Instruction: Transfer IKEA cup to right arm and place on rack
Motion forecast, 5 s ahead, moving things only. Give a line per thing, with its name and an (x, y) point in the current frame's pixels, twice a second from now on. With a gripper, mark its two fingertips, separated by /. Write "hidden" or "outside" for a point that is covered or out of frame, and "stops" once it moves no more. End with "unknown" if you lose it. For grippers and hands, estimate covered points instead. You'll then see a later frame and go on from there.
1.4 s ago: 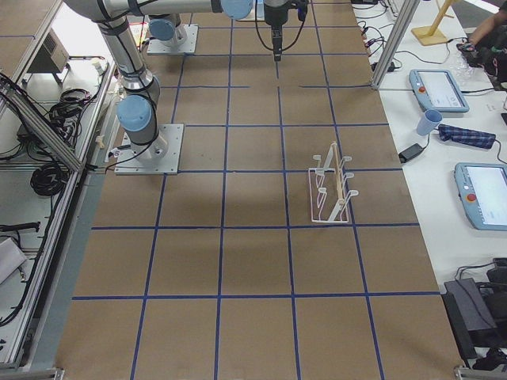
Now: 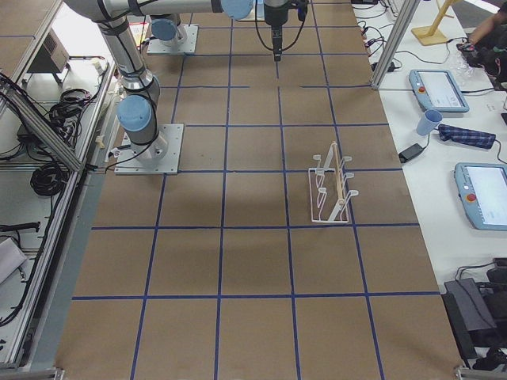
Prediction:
robot's left gripper: outside outside outside outside outside/(265, 1) (271, 0)/(263, 5) (268, 3)/(260, 8) (267, 4)/(261, 8) (265, 6)/(263, 8) (265, 4)/(265, 4) outside

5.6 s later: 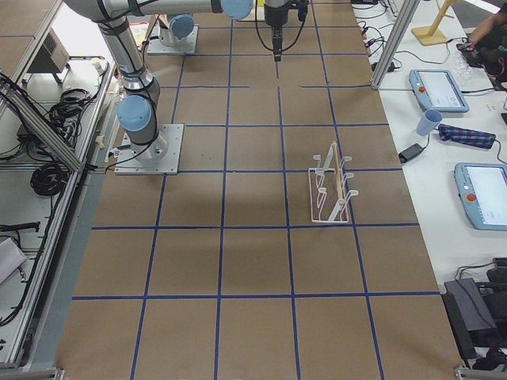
robot's left gripper: outside (287, 3)/(287, 3) (288, 14)/(288, 14) (282, 21)/(281, 20) (275, 27)/(275, 27) stops
robot's right gripper: (277, 45)/(278, 61) (278, 43)/(278, 60) (278, 42)/(273, 63) (282, 44)/(272, 68) (279, 31)/(264, 56) (280, 15)/(264, 41) (282, 18)/(264, 41) (285, 15)/(263, 33) (287, 12)/(266, 29) (287, 12)/(266, 29) (284, 9)/(264, 27)

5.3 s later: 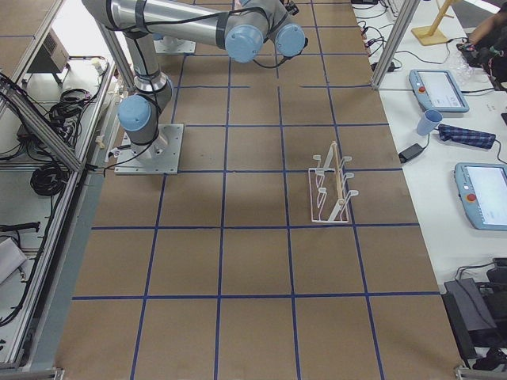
light blue cup: hidden hidden hidden hidden hidden hidden (278, 87) (287, 98) (300, 114) (312, 129) (319, 140)
robot's left gripper: (272, 26)/(272, 26) (272, 26)/(272, 26) (273, 30)/(272, 22) (273, 32)/(271, 17) (274, 31)/(272, 14) (274, 26)/(272, 8) (277, 23)/(275, 6) (278, 8)/outside outside outside outside
robot's right gripper: (284, 10)/(265, 26) (282, 11)/(267, 25) (282, 12)/(268, 25) (283, 11)/(269, 24) (290, 13)/(277, 28) (293, 38)/(282, 53) (290, 70)/(282, 85) (295, 89)/(290, 103) (308, 102)/(306, 116) (317, 117)/(319, 130) (325, 127)/(326, 141)

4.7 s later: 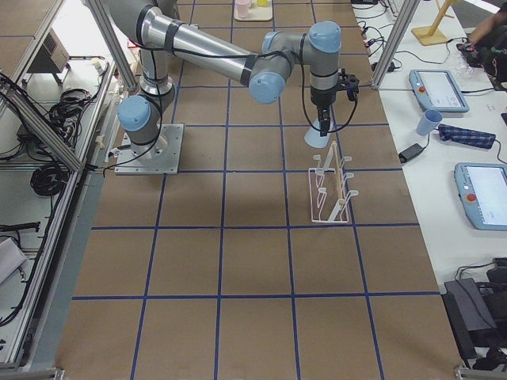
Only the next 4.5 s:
light blue cup: (318, 135) (319, 144) (319, 151) (317, 157) (316, 164) stops
robot's right gripper: (322, 122)/(324, 135) (325, 131)/(326, 145) (323, 140)/(325, 155) (321, 145)/(322, 159) (319, 143)/(320, 163) (306, 125)/(306, 146) (284, 96)/(284, 118) (274, 77)/(273, 99) (271, 74)/(269, 96) (272, 53)/(274, 73)

